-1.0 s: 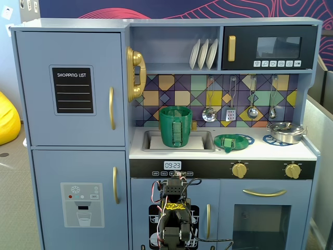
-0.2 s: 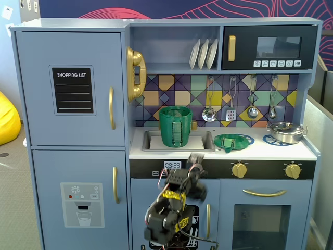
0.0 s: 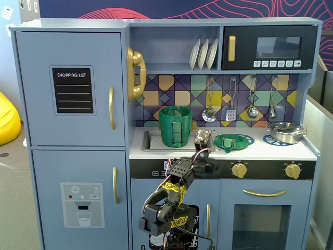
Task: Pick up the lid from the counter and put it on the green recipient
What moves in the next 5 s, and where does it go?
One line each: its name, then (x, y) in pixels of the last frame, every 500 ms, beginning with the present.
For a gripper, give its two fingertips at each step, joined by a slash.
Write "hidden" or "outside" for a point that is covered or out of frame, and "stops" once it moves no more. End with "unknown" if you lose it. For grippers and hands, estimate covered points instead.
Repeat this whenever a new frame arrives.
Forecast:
green plastic lid: (231, 142) (231, 142) (230, 138) (227, 126) (225, 115) (194, 106) (179, 102) (176, 107) (176, 111) stops
black robot gripper: (203, 151)/(216, 155) (216, 139)/(231, 143) (222, 138)/(233, 139) (221, 126)/(230, 127) (220, 115)/(227, 116) (190, 106)/(198, 106) (176, 102)/(184, 103) (174, 108)/(183, 108) (174, 124)/(185, 125) (175, 145)/(186, 146) (176, 167)/(188, 168)

